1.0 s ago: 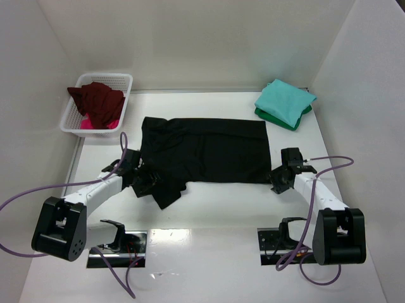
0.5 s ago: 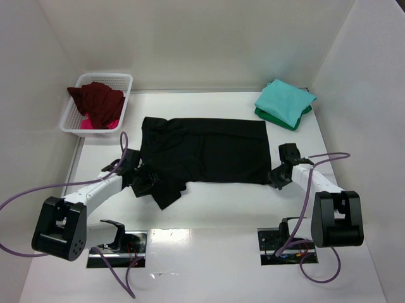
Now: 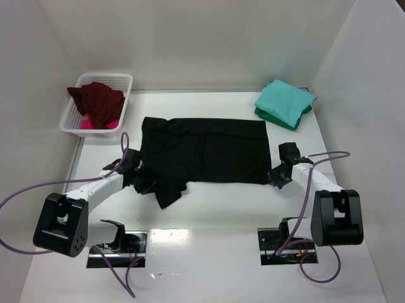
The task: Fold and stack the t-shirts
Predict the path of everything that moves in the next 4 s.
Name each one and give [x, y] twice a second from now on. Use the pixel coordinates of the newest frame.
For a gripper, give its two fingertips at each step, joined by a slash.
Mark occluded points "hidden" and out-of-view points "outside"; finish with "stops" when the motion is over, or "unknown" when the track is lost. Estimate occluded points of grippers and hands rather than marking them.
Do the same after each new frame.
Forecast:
black t-shirt: [201, 154] [202, 152] [203, 146] [204, 142] [204, 140] [204, 138] stops
robot's left gripper: [156, 190]/[159, 188] [156, 182]/[156, 182] [150, 161]/[150, 161] [153, 145]/[153, 145] [154, 133]/[154, 133] [153, 126]/[153, 126] [153, 125]/[153, 125] [145, 127]/[158, 118] [146, 137]/[160, 128]
robot's right gripper: [270, 182]/[270, 182] [270, 173]/[270, 173] [270, 152]/[270, 152] [267, 142]/[267, 142] [266, 141]/[266, 141] [268, 142]/[268, 142] [268, 136]/[268, 136] [263, 119]/[273, 131] [214, 113]/[226, 120]

